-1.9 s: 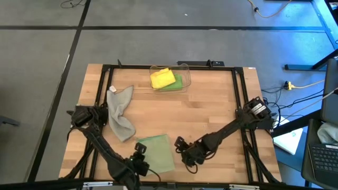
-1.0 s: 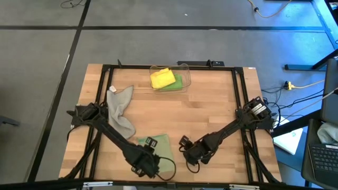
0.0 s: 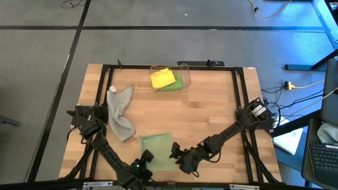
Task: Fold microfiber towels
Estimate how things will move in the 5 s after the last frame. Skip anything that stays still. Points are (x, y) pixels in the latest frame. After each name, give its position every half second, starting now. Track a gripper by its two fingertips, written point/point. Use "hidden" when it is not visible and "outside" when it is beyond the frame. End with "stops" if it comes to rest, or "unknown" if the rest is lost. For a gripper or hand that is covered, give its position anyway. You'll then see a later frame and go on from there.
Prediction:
robot's right gripper: (176, 163)/(170, 157) (179, 155)/(173, 152) (176, 159)/(171, 155) (178, 164)/(172, 161) (172, 162)/(166, 159) (178, 158)/(174, 155) (180, 158)/(175, 155) (177, 159)/(173, 157) (175, 159)/(175, 159) (178, 164)/(177, 164) (178, 167)/(178, 167)

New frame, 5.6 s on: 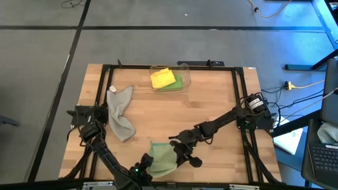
light green microfiber towel: (163, 158) (166, 159) (171, 159) (175, 158) (177, 158) (179, 156) (183, 150) (184, 146) (183, 143) (180, 141) (175, 141)
robot's left gripper: (153, 158)/(148, 164) (154, 157)/(150, 163) (158, 156)/(155, 162) (163, 157)/(160, 161) (167, 147)/(163, 151) (172, 142)/(169, 147) (179, 148)/(177, 156) (181, 147)/(179, 154) (181, 146)/(179, 154) (181, 147)/(180, 154) (178, 148)/(177, 155)
robot's right gripper: (177, 167)/(176, 167) (179, 166)/(179, 166) (184, 162)/(184, 162) (185, 154)/(185, 154) (193, 164)/(192, 164) (188, 156)/(188, 156) (195, 142)/(195, 141) (195, 137)/(194, 137) (190, 133)/(190, 132) (181, 133)/(181, 133) (175, 132)/(175, 131)

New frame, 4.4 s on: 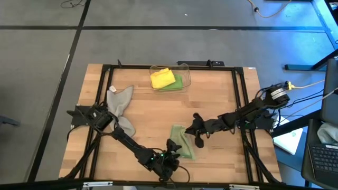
light green microfiber towel: (181, 141) (176, 141) (174, 140) (174, 141) (174, 141) (172, 142) (171, 139) (169, 135) (165, 132) (163, 130) (162, 128)
robot's left gripper: (182, 146)/(180, 154) (179, 147)/(178, 154) (174, 149)/(175, 155) (168, 151)/(174, 160) (168, 153)/(169, 155) (167, 144)/(167, 144) (171, 144)/(171, 144) (175, 143)/(175, 143) (174, 146)/(174, 146) (173, 151)/(173, 151) (174, 151)/(174, 151)
robot's right gripper: (184, 132)/(184, 132) (175, 132)/(175, 132) (174, 129)/(174, 129) (174, 134)/(174, 133) (174, 134)/(174, 134) (175, 132)/(174, 131) (173, 126)/(173, 125) (169, 121)/(169, 121) (160, 123)/(160, 123) (159, 115)/(159, 114) (157, 118)/(159, 113)

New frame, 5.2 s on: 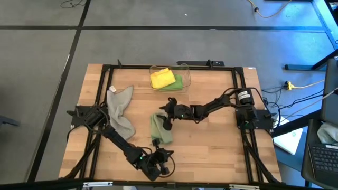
light green microfiber towel: (161, 128) (161, 128) (161, 128) (161, 128) (161, 128) (161, 128) (161, 128) (160, 128) (160, 128) (158, 130) (154, 133)
robot's left gripper: (174, 152)/(174, 152) (171, 153)/(171, 153) (171, 144)/(172, 145) (159, 134)/(162, 136) (162, 133)/(167, 137) (161, 137)/(168, 139) (160, 137)/(168, 139) (161, 136)/(169, 138) (163, 137)/(166, 138) (165, 138)/(165, 138) (150, 140)/(150, 140)
robot's right gripper: (157, 115)/(159, 108) (157, 117)/(158, 108) (183, 128)/(181, 118) (199, 133)/(198, 124) (203, 137)/(201, 128) stops

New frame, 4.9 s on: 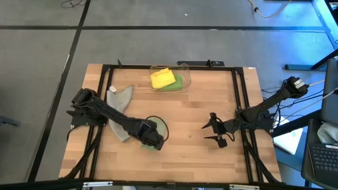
robot's left gripper: (151, 141)/(151, 141) (146, 142)/(146, 142) (146, 141)/(146, 141) (147, 142)/(147, 142) (149, 143)/(149, 143) (149, 146)/(149, 146) (155, 137)/(155, 137) (166, 147)/(166, 147) (144, 141)/(144, 141) (144, 147)/(144, 147) (156, 147)/(156, 147)
robot's right gripper: (204, 138)/(202, 129) (203, 139)/(200, 129) (188, 125)/(187, 118) (164, 133)/(164, 133) (154, 131)/(154, 131) (152, 130)/(152, 130) (152, 130)/(152, 129) (152, 130)/(152, 129) (153, 130)/(153, 130) (151, 129)/(149, 124) (157, 129)/(155, 123)

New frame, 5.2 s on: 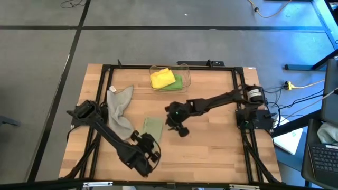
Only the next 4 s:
robot's left gripper: (155, 140)/(155, 140) (147, 136)/(148, 137) (141, 153)/(144, 156) (138, 141)/(143, 144) (137, 128)/(142, 128) (142, 128)/(147, 128) (147, 132)/(152, 133) stops
robot's right gripper: (168, 131)/(165, 126) (182, 148)/(180, 145) (181, 153)/(176, 150) (191, 158)/(186, 155) (188, 148)/(185, 143) (168, 139)/(170, 134) (158, 137)/(163, 136) (164, 148)/(169, 147) (161, 136)/(167, 135)

